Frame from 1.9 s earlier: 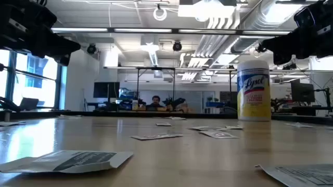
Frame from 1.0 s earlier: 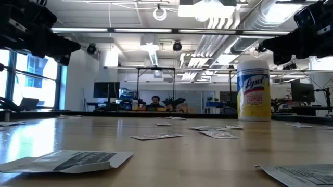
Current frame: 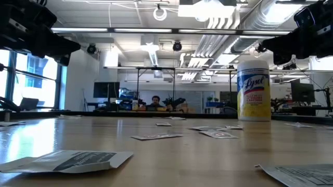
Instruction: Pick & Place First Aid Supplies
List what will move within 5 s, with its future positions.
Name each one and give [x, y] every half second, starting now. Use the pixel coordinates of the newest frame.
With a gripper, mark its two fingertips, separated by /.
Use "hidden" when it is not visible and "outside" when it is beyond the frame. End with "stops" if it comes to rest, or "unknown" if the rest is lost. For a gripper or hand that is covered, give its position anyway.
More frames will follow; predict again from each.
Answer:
robot's right gripper: [261, 45]/[261, 45] [259, 43]/[259, 43] [259, 20]/[259, 20] [250, 16]/[250, 16] [212, 15]/[212, 15] [176, 35]/[177, 36] [165, 64]/[167, 67] [159, 109]/[161, 110] [157, 123]/[158, 123] [156, 122]/[158, 122] [159, 123]/[161, 124]

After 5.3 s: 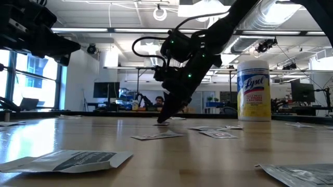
small white wipe packet: [162, 124] [162, 123] [204, 70] hidden hidden hidden hidden hidden hidden hidden hidden
robot's right gripper: [162, 126]/[163, 126] [164, 123]/[164, 123] [192, 66]/[192, 66] [328, 46]/[328, 46] outside outside outside [224, 78]/[228, 81] [236, 120]/[240, 120] [237, 130]/[239, 130] [239, 131]/[239, 131]

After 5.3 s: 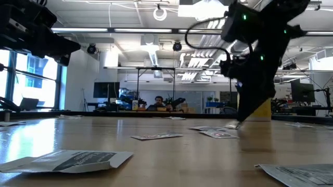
small white and red packet: [233, 125] [232, 127] [232, 128] [233, 127] [231, 127] [226, 127] [221, 127] [221, 126] [221, 126] [228, 126] [235, 127]
robot's right gripper: [239, 120]/[239, 120] [232, 99]/[232, 99] [238, 123]/[240, 124] [240, 131]/[241, 131] [240, 128]/[240, 128] [222, 110]/[224, 110] [215, 125]/[217, 125] [224, 136]/[226, 135] [226, 134]/[226, 134] [245, 120]/[245, 120] [243, 123]/[247, 124]

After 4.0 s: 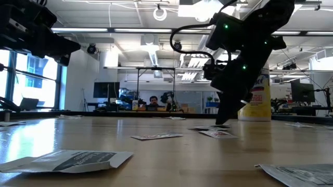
small white and red packet: [221, 126] [228, 126] [235, 127] [240, 127] [242, 126] [248, 126] [258, 124] [266, 121] [274, 117] [308, 82] [328, 61]
robot's right gripper: [226, 134]/[226, 134] [245, 120]/[245, 120] [243, 123]/[247, 124] [244, 130]/[246, 131] [246, 130]/[248, 129] [260, 125]/[260, 125] [259, 129]/[259, 129] [257, 120]/[257, 120] [273, 106]/[273, 106] [317, 69]/[317, 69] outside

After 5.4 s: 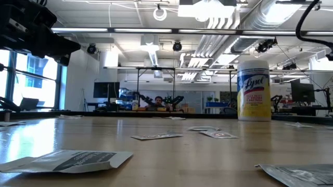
flat white packet: [300, 125] [300, 125] [300, 125] [300, 125] [300, 125] [300, 125] [305, 126] [308, 126] [309, 126] [309, 126] [294, 116]
robot's right gripper: outside outside outside outside [306, 100]/[314, 99] [294, 122]/[305, 121] [292, 124]/[299, 124] [291, 121]/[298, 121] [296, 125]/[301, 125] [299, 131]/[303, 130] [292, 118]/[292, 118]

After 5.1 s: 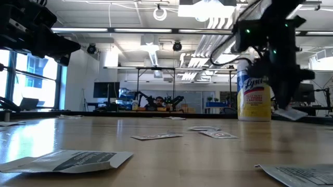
flat white packet: [291, 113] [309, 63] hidden hidden hidden hidden hidden hidden hidden hidden hidden
robot's right gripper: [283, 108]/[283, 108] [311, 61]/[311, 61] outside outside outside outside outside outside outside [316, 60]/[316, 60] outside

